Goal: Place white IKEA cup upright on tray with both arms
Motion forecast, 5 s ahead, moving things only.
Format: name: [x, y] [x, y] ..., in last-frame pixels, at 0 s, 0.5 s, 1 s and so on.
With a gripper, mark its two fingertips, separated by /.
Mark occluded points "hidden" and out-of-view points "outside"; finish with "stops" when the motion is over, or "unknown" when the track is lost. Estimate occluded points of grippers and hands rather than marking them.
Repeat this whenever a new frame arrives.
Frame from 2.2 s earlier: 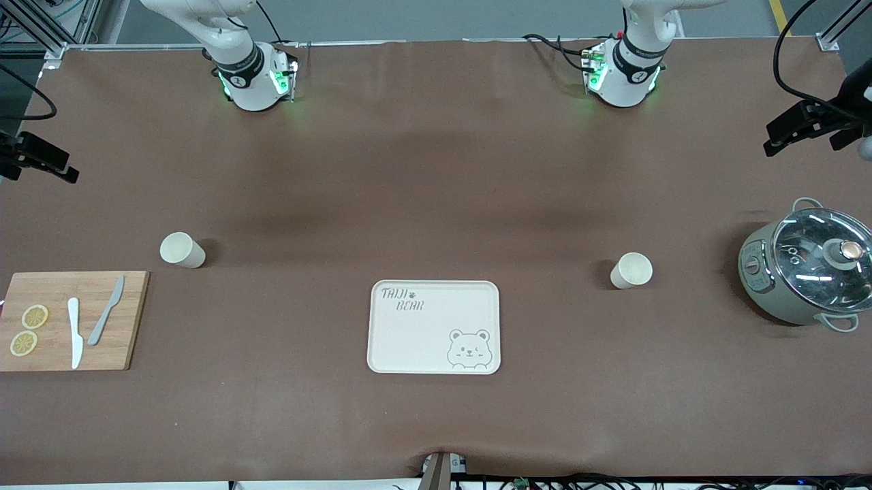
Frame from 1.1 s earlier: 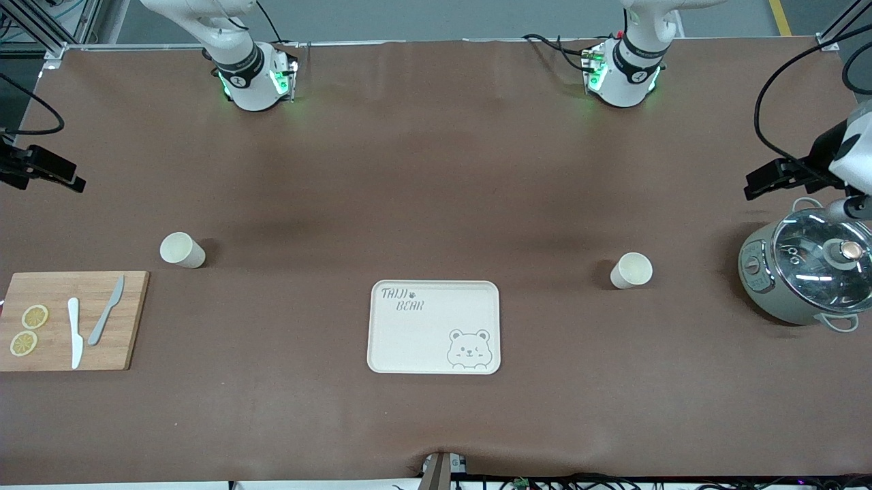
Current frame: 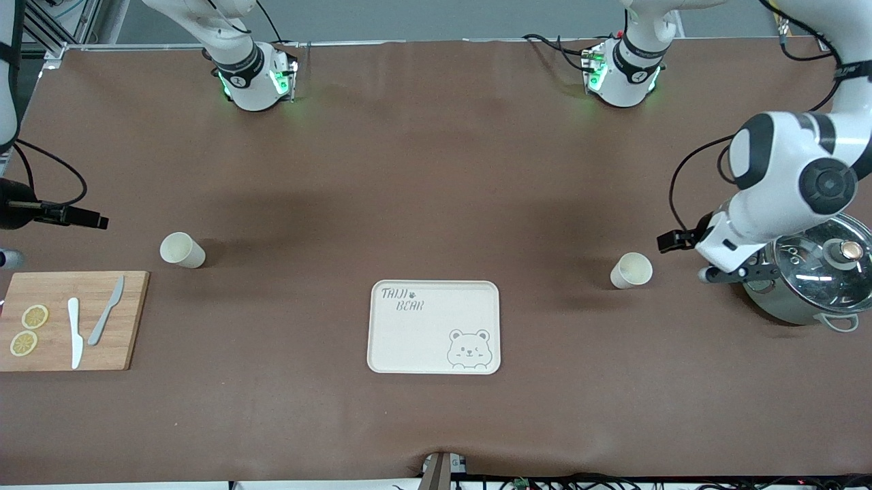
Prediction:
white cup: [183, 250] [183, 250] [183, 250] [183, 250] [183, 250] [183, 250] [183, 250] [183, 248] [183, 251] [181, 259] [191, 269]
white cup: [631, 271] [631, 271] [631, 271] [625, 274] [605, 285] [581, 297] [531, 308] [492, 306] [480, 303] stops
robot's left gripper: [662, 249]/[704, 247] [640, 260]/[675, 258] [639, 269]/[667, 268] [640, 274]/[655, 273] [635, 283]/[637, 283] [595, 298]/[597, 298] [540, 307]/[541, 307] [501, 305]/[502, 304] [489, 299]/[490, 299] [484, 306]/[499, 300] [489, 325]/[525, 310]
robot's right gripper: [62, 218]/[106, 224] [66, 224]/[106, 232] [72, 255]/[109, 264] [97, 255]/[132, 260] [117, 256]/[148, 261] [138, 247]/[164, 252] [149, 243]/[170, 247] [164, 241]/[176, 243] [172, 240]/[173, 240] [154, 248]/[155, 248] [168, 265]/[169, 265]

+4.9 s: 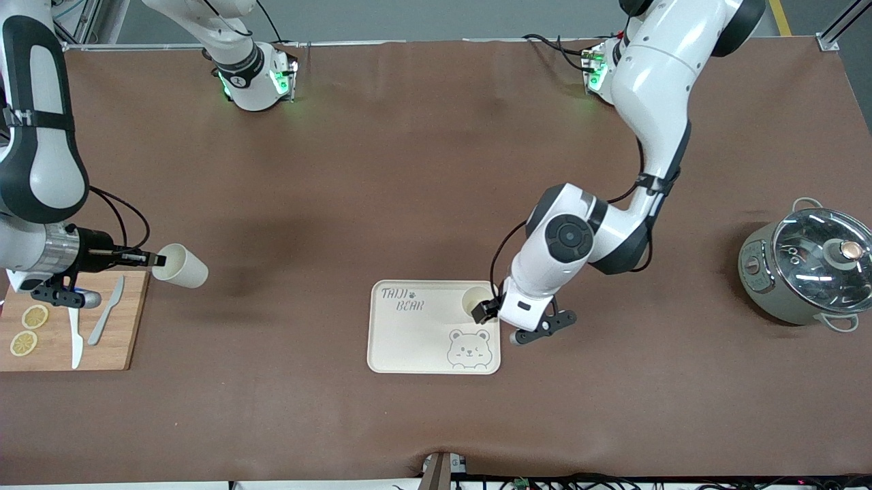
white cup: [180, 265] [240, 285] [299, 305] [342, 311] [372, 308] [388, 304] stops
robot's left gripper: [482, 320]/[517, 306] [554, 333]/[593, 317] [633, 325]/[676, 311] [678, 317]/[722, 301] [707, 316]/[755, 300] [737, 305]/[789, 290] [754, 279]/[808, 263] [757, 264]/[813, 248] [744, 233]/[804, 220] [759, 178]/[819, 170] [751, 156]/[811, 150]
robot's right gripper: [164, 261]/[165, 261] [220, 274]/[221, 274] [293, 298]/[293, 298] [349, 302]/[350, 303] [370, 299]/[371, 299] [383, 291]/[384, 292] [376, 281]/[391, 301] [354, 269]/[376, 298] [331, 251]/[357, 283] [282, 262]/[311, 294] [167, 247]/[199, 278]

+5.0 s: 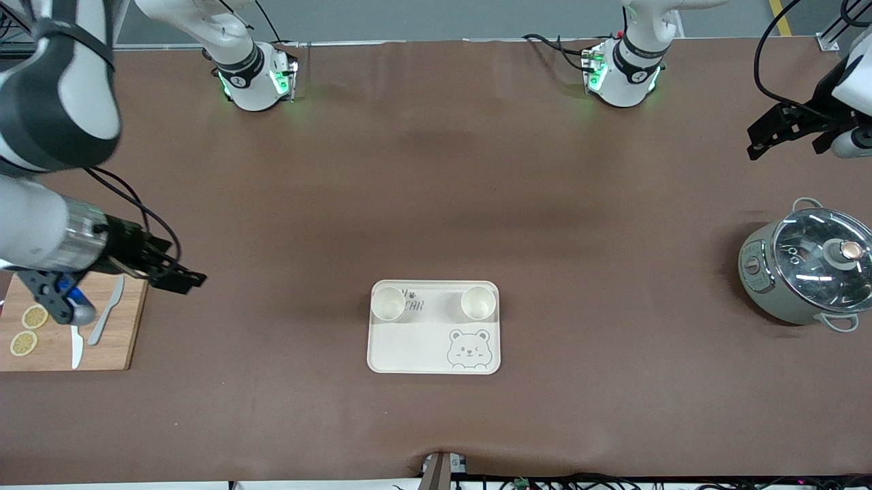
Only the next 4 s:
robot's right gripper: [172, 249]/[204, 280] [72, 217]/[117, 232] [28, 192]/[83, 192] [17, 199]/[73, 199] [32, 200]/[86, 199] [32, 196]/[87, 194] stops

